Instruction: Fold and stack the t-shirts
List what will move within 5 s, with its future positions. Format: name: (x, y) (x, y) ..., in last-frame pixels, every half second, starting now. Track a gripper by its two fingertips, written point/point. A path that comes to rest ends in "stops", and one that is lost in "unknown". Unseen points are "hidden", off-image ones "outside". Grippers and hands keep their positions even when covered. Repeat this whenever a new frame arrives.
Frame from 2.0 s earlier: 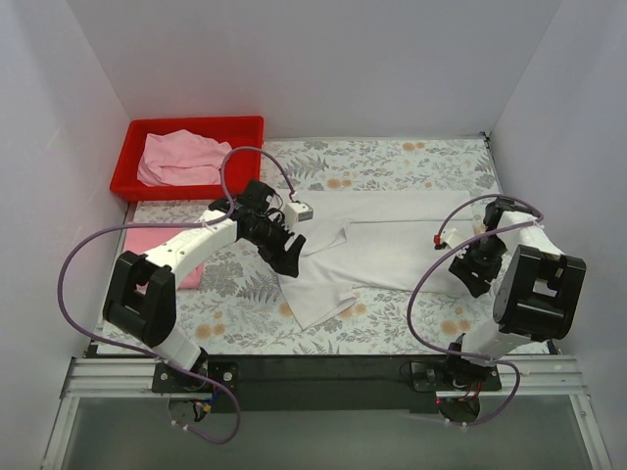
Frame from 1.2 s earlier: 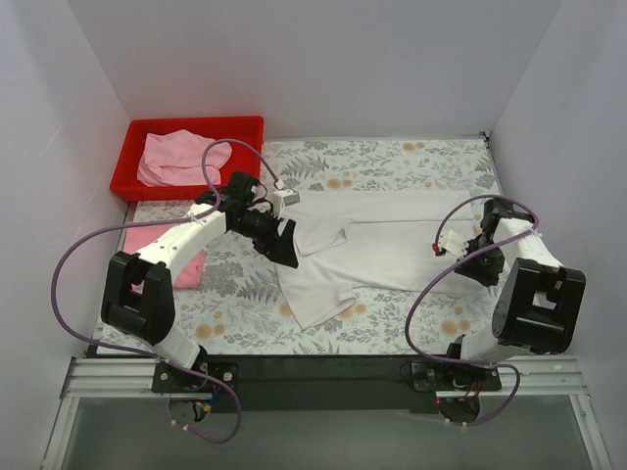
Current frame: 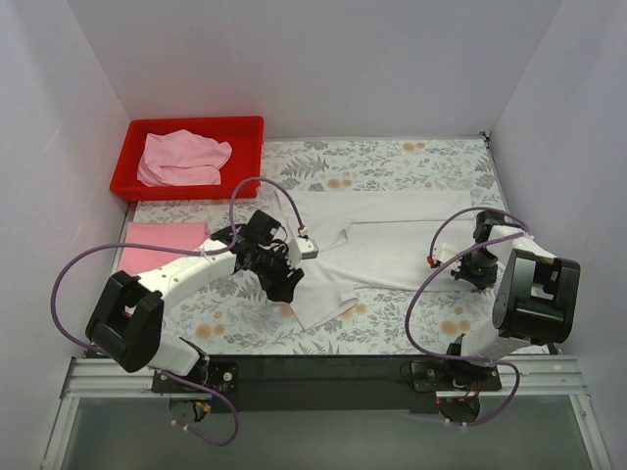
robot's left gripper: (286, 287)/(292, 300) (296, 293)/(299, 306) (302, 302)/(304, 312) (289, 322)/(289, 324) (282, 272)/(283, 274) (287, 236)/(288, 238) (282, 229)/(283, 231) (283, 233)/(284, 234) (282, 234)/(283, 235) (275, 224)/(280, 230) (264, 262)/(276, 267)
robot's right gripper: (481, 288)/(481, 288) (482, 288)/(482, 288) (482, 288)/(482, 288) (481, 297)/(481, 297) (481, 278)/(481, 278) (478, 250)/(478, 250) (473, 232)/(473, 232) (470, 229)/(470, 229) (466, 232)/(466, 232) (469, 233)/(473, 222) (476, 249)/(486, 243)

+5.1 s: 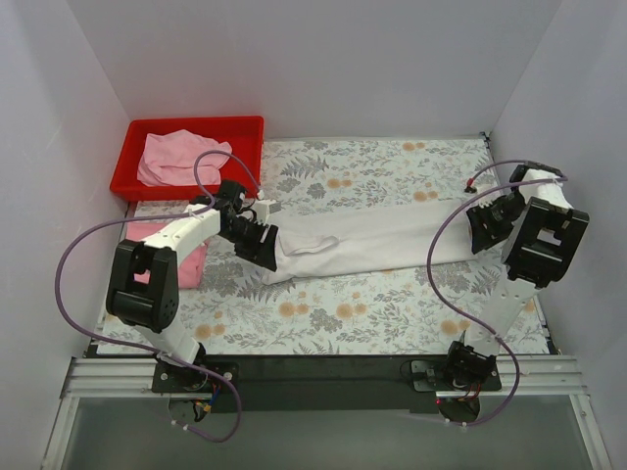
robot's left gripper: (264, 265)/(277, 269) (266, 263)/(277, 267) (275, 230)/(287, 237) (277, 230)/(287, 237) (281, 236)/(287, 240) (284, 237)/(285, 238) (279, 245)/(280, 246) (283, 252)/(284, 254) (286, 241)/(287, 242) stops
robot's right gripper: (473, 252)/(484, 249) (469, 243)/(479, 242) (463, 222)/(472, 216) (451, 223)/(458, 214) (456, 223)/(458, 220) (459, 227)/(459, 227) (469, 246)/(469, 246) (482, 250)/(482, 250) (481, 244)/(481, 244) (475, 238)/(475, 238) (471, 235)/(471, 235)

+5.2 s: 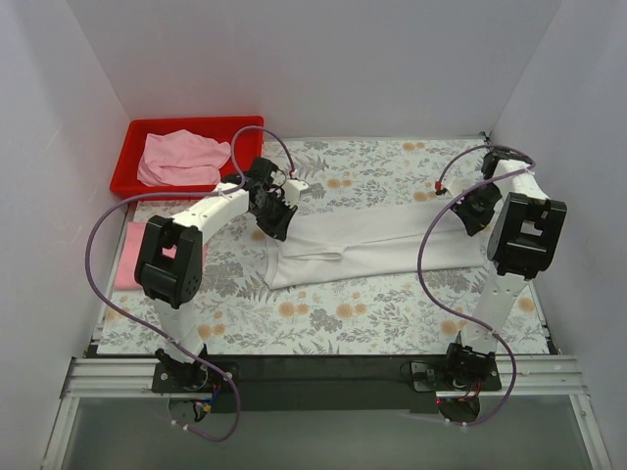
robot's left gripper: (284, 238)/(285, 240) (274, 248)/(281, 252) (268, 280)/(275, 284) (275, 261)/(283, 264) (287, 254)/(297, 256) (285, 261)/(297, 262) (282, 260)/(294, 261) (278, 258)/(292, 259) (279, 257)/(289, 258) stops
robot's right gripper: (470, 234)/(471, 233) (466, 233)/(470, 228) (452, 263)/(455, 260) (430, 233)/(434, 229) (345, 240)/(350, 237) (335, 251)/(342, 249) (337, 257)/(341, 256) (337, 261)/(344, 259) (337, 261)/(344, 259) (337, 265)/(344, 263) (339, 267)/(345, 265)

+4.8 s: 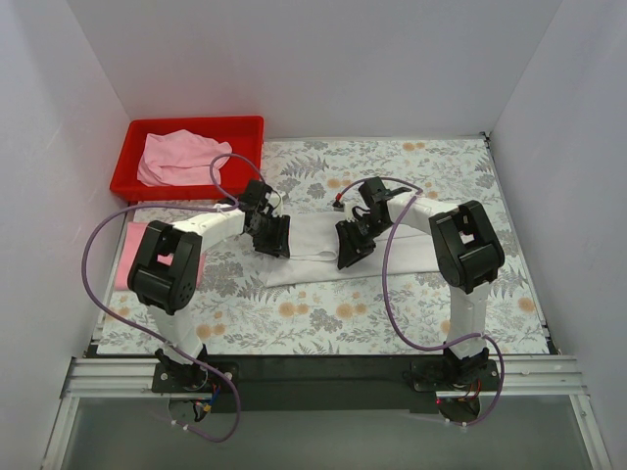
white t-shirt: (372, 244) (372, 244) (370, 243) (369, 243) (369, 243) (368, 243) (369, 243) (370, 244) (366, 241) stops
robot's left gripper: (279, 255)/(289, 256) (284, 249)/(287, 249) (284, 224)/(288, 223) (276, 224)/(284, 224) (306, 250)/(312, 252) (317, 227)/(324, 230) (302, 241)/(309, 245) (291, 257)/(299, 260) (295, 185)/(302, 189) (304, 185)/(312, 188) (309, 194)/(316, 197)
robot's right gripper: (338, 267)/(345, 265) (339, 267)/(345, 265) (339, 267)/(345, 266) (361, 230)/(366, 227) (416, 219)/(420, 217) (417, 230)/(420, 228) (422, 220)/(424, 218) (429, 229)/(431, 228) (418, 263)/(422, 258) (416, 263)/(416, 262) (413, 280)/(413, 280)

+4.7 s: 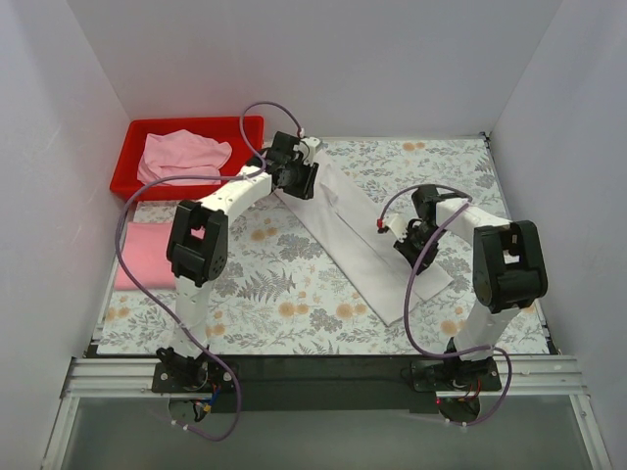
white t-shirt: (360, 238) (364, 244) (366, 245) (366, 246) (356, 253) (339, 265) (332, 254) (328, 248) (329, 238) (334, 221) (337, 219)
robot's left gripper: (306, 193)/(313, 196) (314, 193)/(321, 196) (328, 188)/(335, 191) (340, 195)/(347, 199) (326, 195)/(335, 198) (312, 223)/(320, 226) (309, 206)/(317, 207) (305, 215)/(313, 216) (304, 218)/(311, 218) (306, 205)/(313, 206) (298, 169)/(319, 177)
robot's right gripper: (416, 273)/(416, 273) (411, 282)/(411, 282) (410, 285)/(410, 284) (409, 286)/(410, 285) (399, 298)/(399, 298) (358, 324)/(358, 322) (360, 235)/(361, 233) (358, 233)/(358, 232) (359, 226)/(359, 226) (364, 206)/(364, 206) (360, 174)/(373, 160)

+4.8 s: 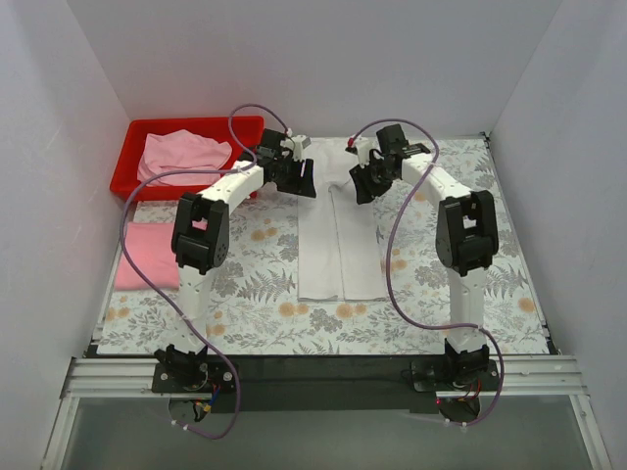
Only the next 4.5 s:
white t-shirt: (337, 219) (337, 219) (337, 219) (337, 219) (337, 219) (336, 234) (335, 230) (334, 219) (333, 212) (332, 211)
robot's left gripper: (302, 193)/(316, 195) (289, 156)/(309, 185) (305, 290)/(309, 312) (312, 291)/(314, 308) (317, 294)/(317, 298) (317, 306)/(317, 309) (312, 286)/(312, 288) (309, 235)/(309, 237) (305, 212)/(305, 214) (303, 192)/(305, 202)
robot's right gripper: (358, 201)/(367, 195) (372, 183)/(387, 148) (375, 305)/(372, 290) (374, 306)/(372, 294) (368, 296)/(368, 295) (365, 313)/(365, 313) (362, 293)/(362, 293) (360, 244)/(360, 244) (355, 218)/(355, 218) (355, 205)/(355, 196)

